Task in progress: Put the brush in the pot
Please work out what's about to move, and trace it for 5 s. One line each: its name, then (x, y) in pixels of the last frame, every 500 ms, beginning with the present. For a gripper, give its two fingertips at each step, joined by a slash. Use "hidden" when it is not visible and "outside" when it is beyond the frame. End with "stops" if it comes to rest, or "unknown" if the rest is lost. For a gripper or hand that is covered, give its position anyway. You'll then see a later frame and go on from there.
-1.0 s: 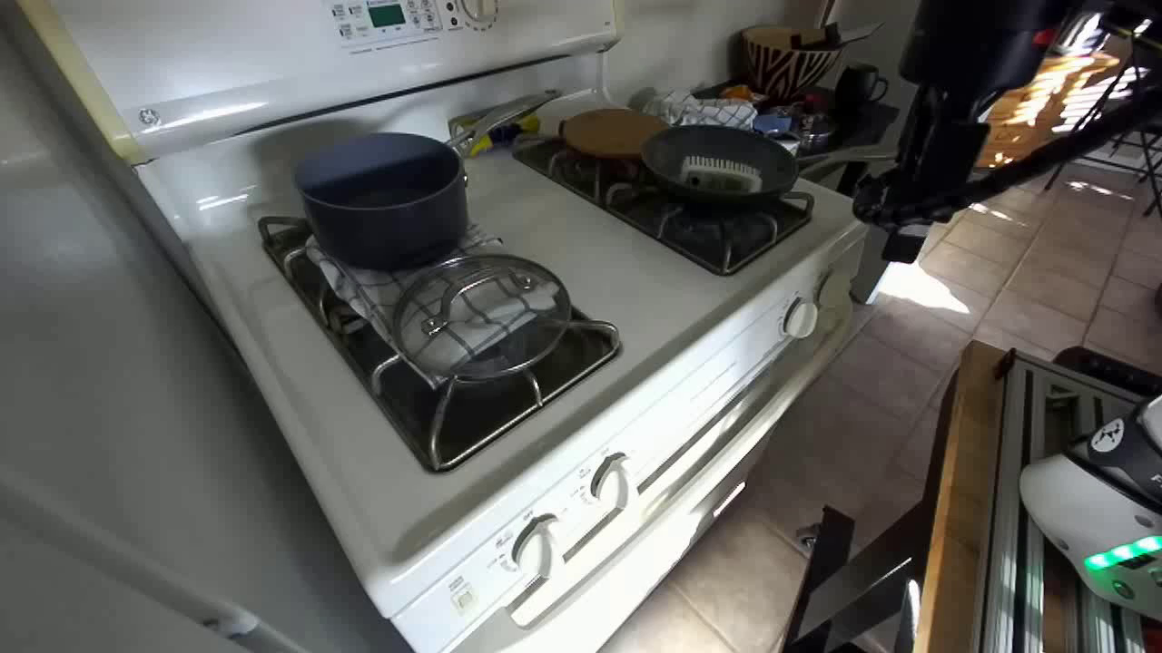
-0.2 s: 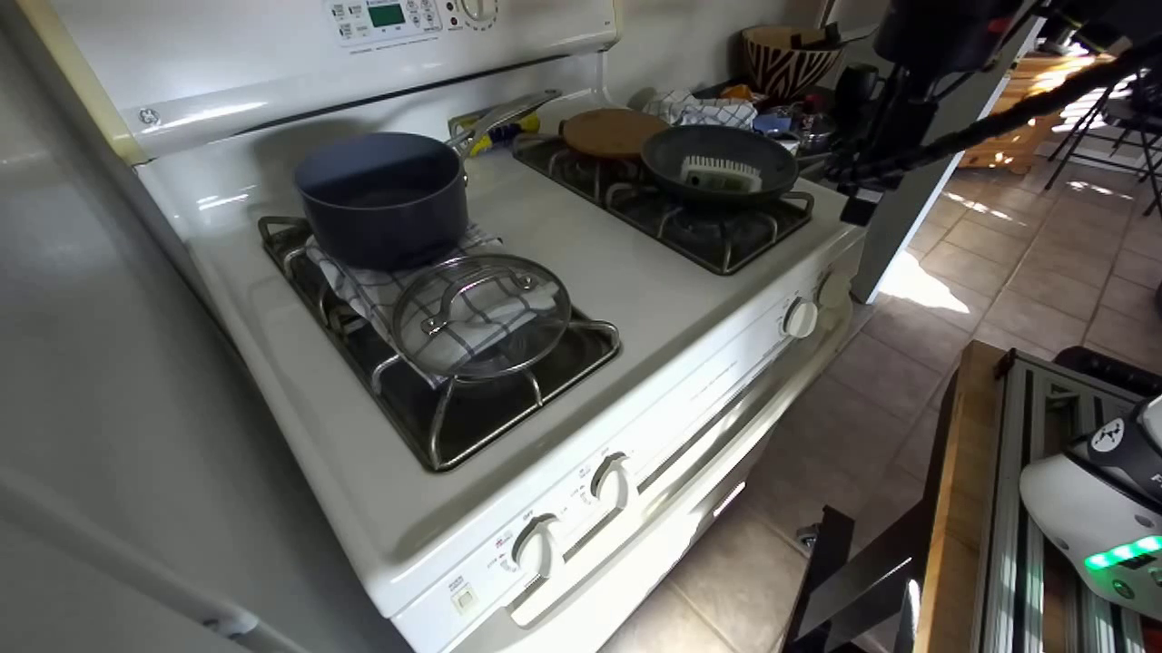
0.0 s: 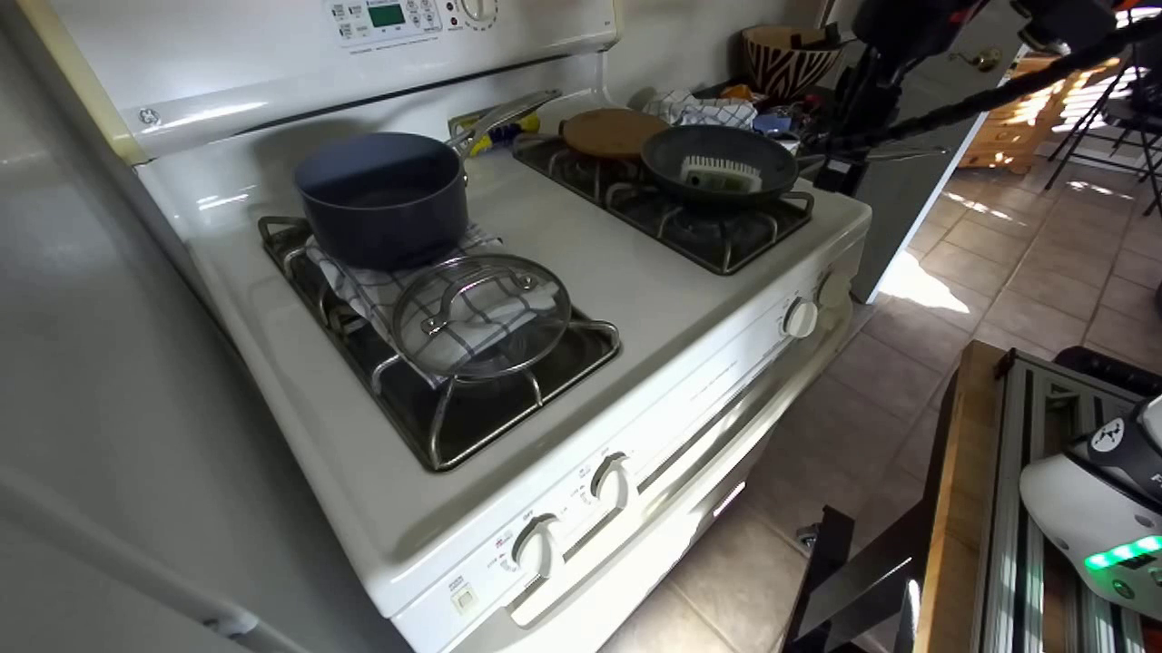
white and green scrub brush: (721, 176) (721, 176) (721, 176) (721, 176) (721, 176) (721, 176) (720, 175) (716, 157) (709, 92) (675, 47) (576, 58)
gripper: (837, 141)/(825, 188) (806, 96)/(797, 141) (799, 95)/(791, 141) (787, 107)/(775, 152) (755, 119)/(744, 163) (737, 129)/(730, 174) (729, 168)/(726, 196) (723, 164)/(721, 177) (708, 70)/(703, 81) (695, 50)/(690, 60) (580, 55)/(575, 68)

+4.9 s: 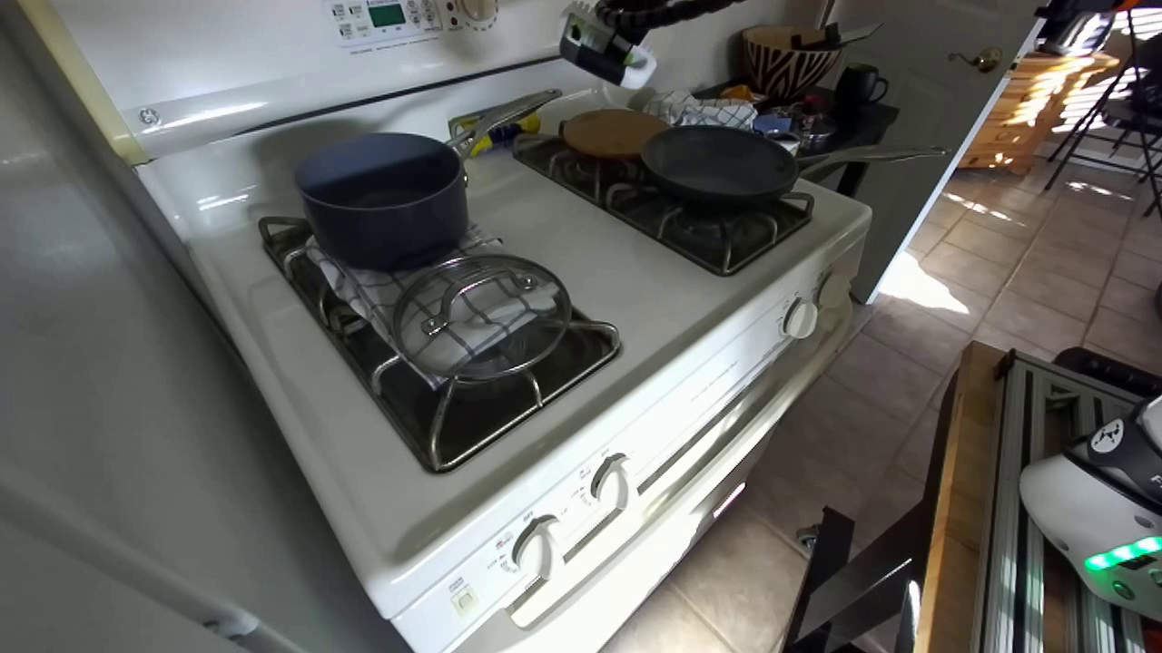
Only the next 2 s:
white and green scrub brush: (606, 47) (491, 86) (415, 96) (348, 107) (365, 167)
gripper: (616, 51)/(611, 64) (503, 87)/(496, 101) (411, 92)/(402, 107) (367, 106)/(357, 121) (383, 167)/(375, 181)

